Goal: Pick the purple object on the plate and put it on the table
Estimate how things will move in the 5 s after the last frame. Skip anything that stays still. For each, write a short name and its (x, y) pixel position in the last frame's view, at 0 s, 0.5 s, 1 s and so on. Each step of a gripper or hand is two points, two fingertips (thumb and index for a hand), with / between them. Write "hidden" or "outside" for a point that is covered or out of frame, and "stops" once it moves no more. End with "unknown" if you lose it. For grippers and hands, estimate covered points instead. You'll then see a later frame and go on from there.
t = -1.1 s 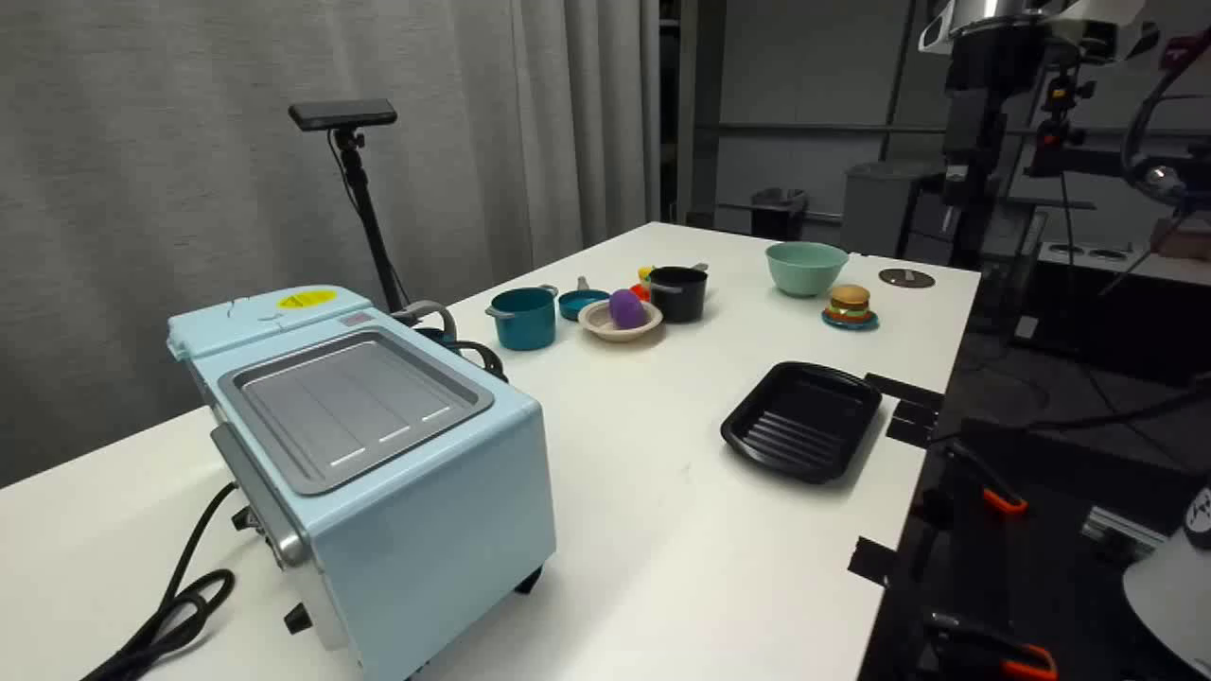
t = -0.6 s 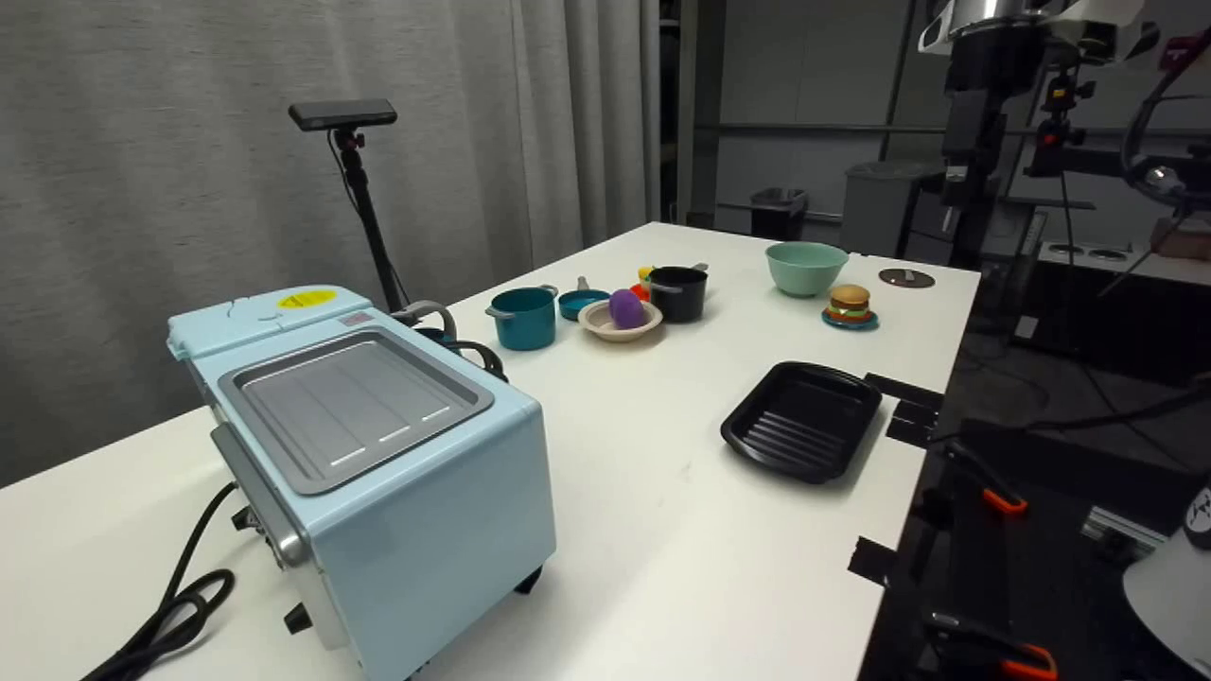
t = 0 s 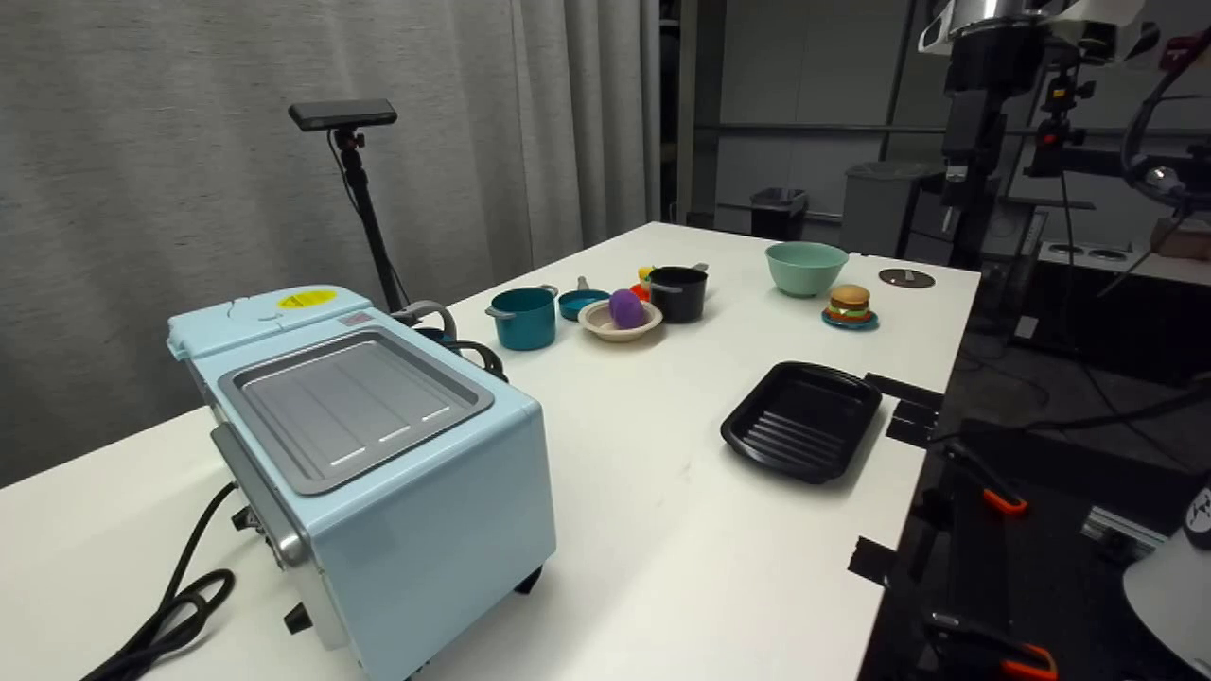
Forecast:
purple egg-shaped toy: (626, 308) (626, 308) (626, 308) (626, 308) (626, 308) (626, 308) (623, 310) (617, 307) (610, 297) (641, 316) (678, 341)
robot gripper: (948, 229)/(965, 219) (871, 221)/(897, 214) (794, 214)/(829, 209) (719, 213)/(760, 208) (651, 235)/(693, 228) (614, 268)/(655, 259) (605, 300)/(641, 289) (602, 308)/(632, 298) (598, 297)/(624, 287) (632, 315)/(653, 304) (670, 337)/(688, 324)
human hand: outside outside outside outside (1184, 312)/(1135, 327) (1184, 342)/(1139, 357) (1190, 360)/(1149, 376) (1196, 358)/(1152, 373) outside outside outside

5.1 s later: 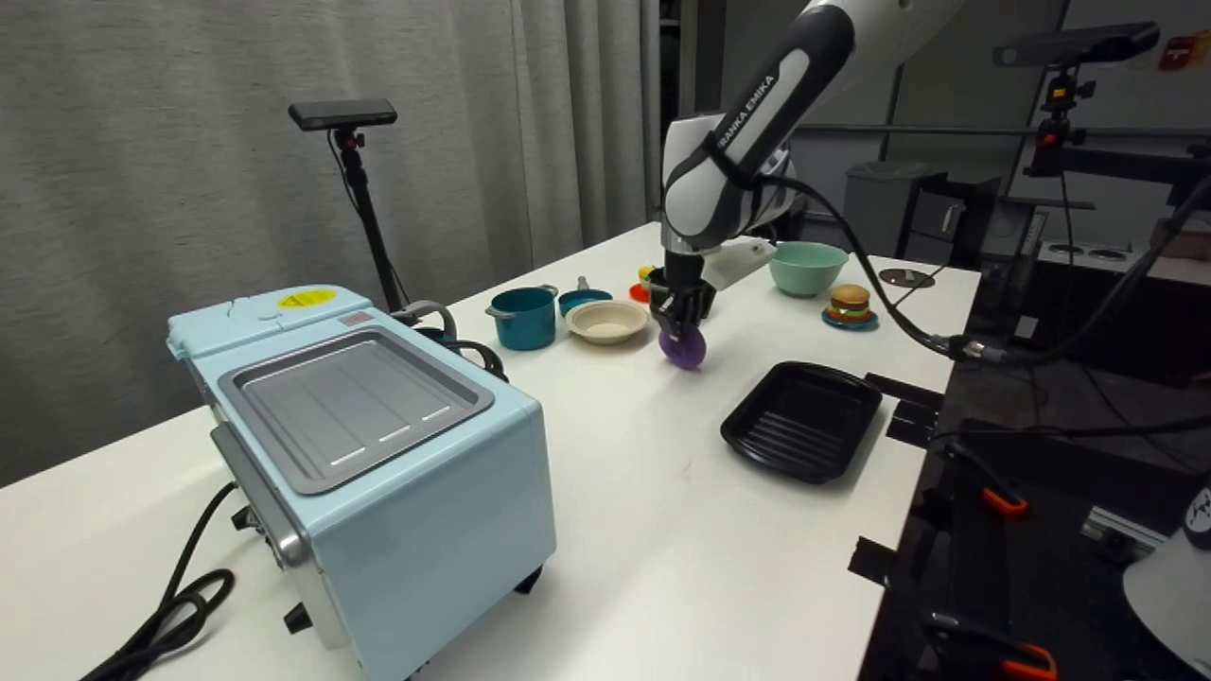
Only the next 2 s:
purple egg-shaped toy: (683, 344) (704, 355) (724, 365) stops
robot gripper: (675, 340)/(693, 327) (696, 352)/(718, 334) (716, 363)/(743, 340) (726, 348)/(754, 323) (728, 317)/(756, 290)

